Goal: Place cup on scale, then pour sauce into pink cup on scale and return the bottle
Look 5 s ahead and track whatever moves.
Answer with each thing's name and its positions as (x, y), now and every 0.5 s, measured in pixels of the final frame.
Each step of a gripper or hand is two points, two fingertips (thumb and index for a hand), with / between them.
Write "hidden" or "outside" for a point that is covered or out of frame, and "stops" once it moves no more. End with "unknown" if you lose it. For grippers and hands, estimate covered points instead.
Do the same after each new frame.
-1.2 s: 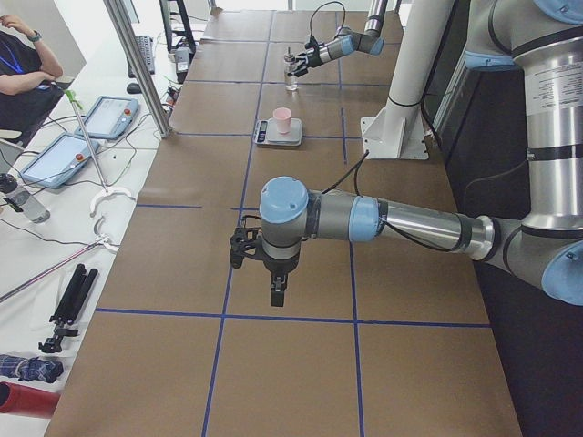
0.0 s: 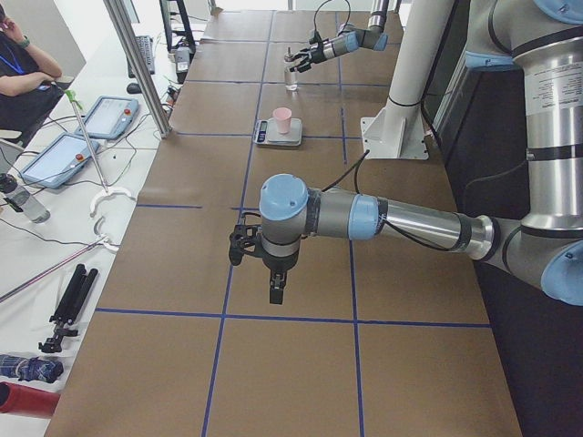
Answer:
left gripper: (276, 303)/(278, 290) (276, 303)/(278, 289) (276, 302)/(278, 289) (276, 303)/(278, 289) (276, 304)/(278, 290) (278, 309)/(281, 295) (281, 317)/(288, 304) stops
right gripper: (290, 70)/(287, 59) (296, 67)/(294, 56) (302, 64)/(300, 53) (305, 58)/(303, 48) (301, 54)/(299, 43) (293, 42)/(291, 32) (284, 25)/(281, 16) outside outside outside outside
human hand with wristwatch: (4, 29)/(1, 23) (7, 27)/(3, 20) (10, 24)/(5, 17) (11, 23)/(6, 16) (10, 23)/(4, 17) (12, 33)/(8, 32) (17, 50)/(15, 56) (11, 56)/(10, 63) (5, 60)/(3, 68) (2, 63)/(0, 71) (3, 65)/(0, 72)

